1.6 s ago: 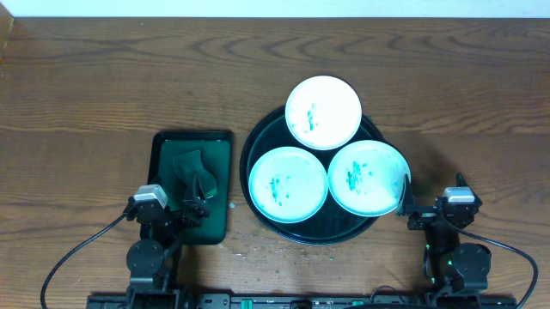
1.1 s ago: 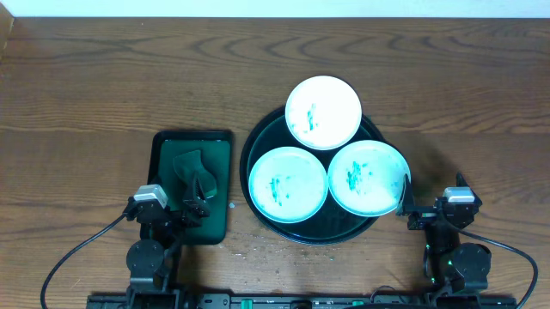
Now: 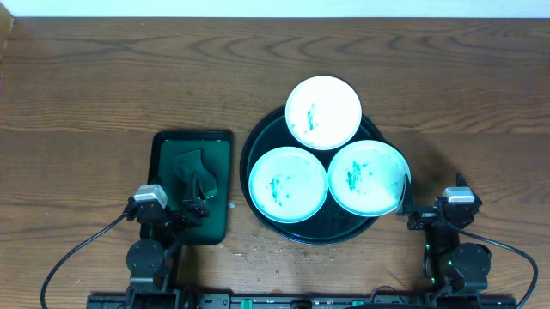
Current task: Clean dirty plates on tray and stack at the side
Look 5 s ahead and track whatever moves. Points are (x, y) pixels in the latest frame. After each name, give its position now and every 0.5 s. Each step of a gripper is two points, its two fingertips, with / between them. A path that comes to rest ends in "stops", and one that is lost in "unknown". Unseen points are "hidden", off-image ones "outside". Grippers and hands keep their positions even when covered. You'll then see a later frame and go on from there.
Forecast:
robot's left gripper: (160, 178)/(195, 174) (160, 178)/(195, 174) (160, 178)/(195, 174) (159, 178)/(195, 174) (159, 178)/(194, 174) (155, 176)/(191, 169) (152, 167)/(190, 156) (160, 180)/(197, 170) stops
robot's right gripper: (406, 175)/(454, 175) (406, 175)/(454, 175) (406, 175)/(454, 175) (406, 175)/(454, 175) (406, 175)/(454, 175) (406, 175)/(454, 175) (406, 175)/(454, 175) (406, 175)/(454, 175) (379, 187)/(420, 176) (359, 135)/(395, 125) (309, 164)/(344, 151)

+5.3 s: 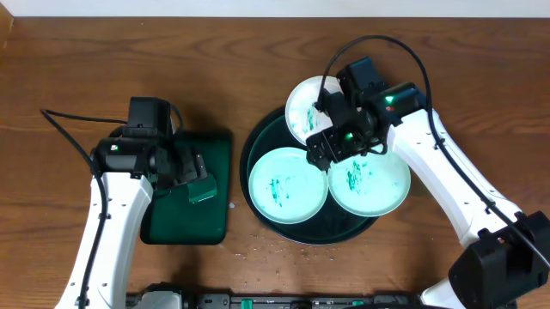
robot's left gripper: (161, 178)/(199, 168) (161, 178)/(199, 167) (161, 178)/(199, 167) (161, 178)/(199, 167) (161, 177)/(199, 167) (161, 177)/(199, 167) (164, 170)/(193, 163) (180, 166)/(197, 161) (176, 172)/(194, 166) (181, 171)/(199, 164) (192, 172)/(194, 171)
robot's right gripper: (309, 159)/(344, 144) (300, 159)/(317, 154) (303, 158)/(319, 154) (311, 163)/(322, 160) (317, 169)/(319, 168) stops

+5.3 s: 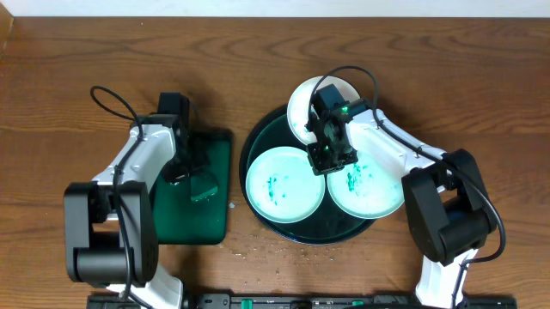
green sponge: (197, 176) hidden (162, 127) (158, 126) hidden hidden (197, 173) (226, 174) (268, 177) (283, 181) (290, 182)
robot's left gripper: (191, 172)/(193, 171) (167, 145)/(169, 145) (156, 138)/(158, 137) (151, 137)/(153, 137) (164, 143)/(166, 143) (184, 157)/(186, 156) (184, 167)/(187, 167) (222, 165)/(224, 164) (274, 172)/(277, 172) (297, 169)/(299, 169) (291, 177)/(293, 176)

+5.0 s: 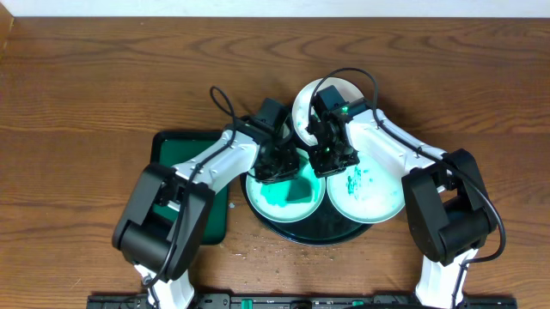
green sponge: (290, 182) (268, 180) (260, 172) (271, 174) (287, 186) (286, 188) (260, 179) (216, 175) (206, 176) (204, 176) (197, 177)
mint green plate: (285, 185) (279, 182) (274, 177) (277, 179) (283, 187) (286, 191) (285, 189) (279, 182) (278, 180) (276, 176) (274, 174)
mint green plate: (367, 185) (361, 186) (355, 194) (358, 192) (363, 181) (364, 174) (364, 177) (361, 187) (359, 190) (356, 196) (353, 198)
white plate: (330, 114) (327, 114) (334, 118) (334, 118) (322, 113) (315, 112) (317, 113) (327, 114) (331, 116) (334, 118) (337, 120)
robot's left gripper: (291, 177)/(293, 176) (257, 176)/(259, 176) (251, 164)/(253, 164) (272, 164)/(274, 164) (295, 180)/(296, 181) (297, 183)/(299, 184) (254, 164)/(256, 164) (203, 165)/(206, 165) (197, 166)/(200, 166) (194, 166)/(197, 165) (185, 169)/(187, 168)
robot's right gripper: (321, 173)/(321, 173) (320, 173)/(320, 173) (313, 176)/(313, 176) (314, 177)/(314, 177) (319, 175)/(319, 175) (320, 175)/(320, 175) (319, 173)/(319, 173) (305, 164)/(316, 161) (306, 163)/(313, 162) (306, 163)/(306, 163) (308, 165)/(308, 165)

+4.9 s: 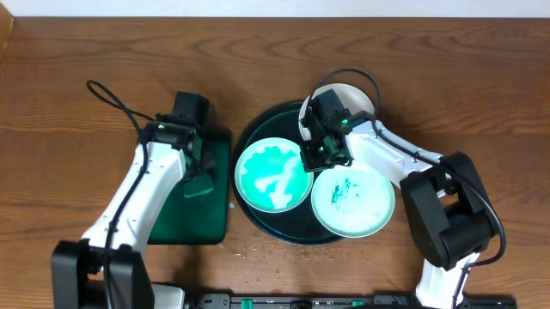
mint green plate: (274, 175) (277, 169) (284, 157) (284, 135) (292, 130) (307, 111) (306, 108) (315, 111) (318, 113) (314, 112) (310, 112)
robot's left gripper: (186, 167)/(189, 166) (187, 178)/(189, 177) stops
robot's right gripper: (307, 164)/(307, 164) (309, 150)/(309, 150) (318, 143)/(318, 143) (316, 114)/(316, 114) (323, 109)/(323, 109) (335, 85)/(335, 85) (320, 85)/(320, 85) (311, 84)/(311, 84) (309, 81)/(309, 81) (308, 80)/(308, 80) (297, 87)/(297, 87)

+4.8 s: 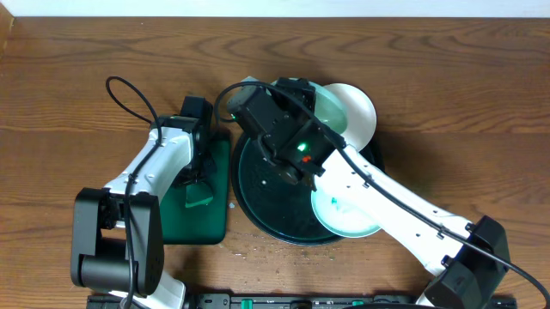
mint green plate: (310, 112) hidden hidden (294, 118) (297, 117) (301, 116) (303, 116) (347, 107) (408, 91) (437, 93) (445, 107)
robot's right gripper: (302, 83)/(302, 83) (299, 92)/(299, 92) (308, 97)/(308, 97) (309, 92)/(309, 92) (310, 96)/(310, 96) (307, 93)/(307, 93) (319, 88)/(319, 88) (324, 91)/(324, 91) (430, 76)/(430, 76) (510, 109)/(510, 109) (481, 131)/(486, 134)

